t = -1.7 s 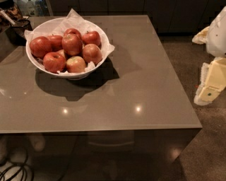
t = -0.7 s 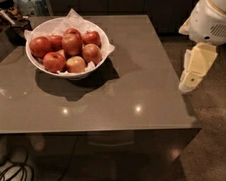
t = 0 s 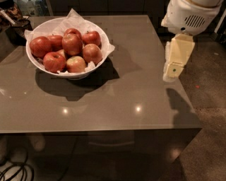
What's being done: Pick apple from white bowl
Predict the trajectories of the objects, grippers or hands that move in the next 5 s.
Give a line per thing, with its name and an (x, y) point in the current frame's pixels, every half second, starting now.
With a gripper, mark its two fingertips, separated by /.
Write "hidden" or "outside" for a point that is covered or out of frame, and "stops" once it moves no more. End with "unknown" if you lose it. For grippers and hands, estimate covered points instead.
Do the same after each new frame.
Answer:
robot gripper: (169, 80)/(162, 25) (147, 63)/(139, 11) (130, 53)/(122, 5) (115, 46)/(108, 3) (100, 39)/(95, 0) (92, 37)/(87, 1) (84, 37)/(81, 4) (79, 37)/(76, 8) (77, 38)/(73, 12) (76, 40)/(72, 15) (75, 41)/(71, 18)

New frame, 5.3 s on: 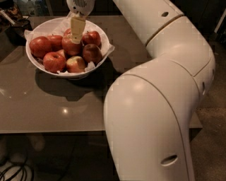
robot gripper: (76, 42)/(72, 20) (74, 45)/(71, 22) (72, 46)/(70, 23) (72, 47)/(70, 24) (72, 48)/(70, 25) (72, 49)/(71, 26) (73, 50)/(71, 27) (72, 52)/(71, 29) (72, 55)/(72, 31) (73, 57)/(72, 34) (73, 60)/(72, 36)

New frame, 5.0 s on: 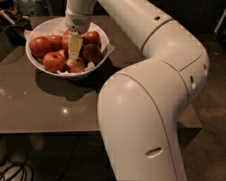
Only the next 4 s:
red apple: (72, 45) (72, 45) (71, 45) (71, 43) (69, 43) (67, 42) (65, 34) (61, 28) (54, 20)
robot gripper: (73, 60)/(72, 36) (73, 58)/(72, 38) (73, 56)/(72, 39) (72, 53)/(71, 38) (70, 53)/(70, 38) (69, 52)/(68, 36) (67, 45)/(66, 29) (64, 40)/(63, 23) (58, 33)/(56, 14)

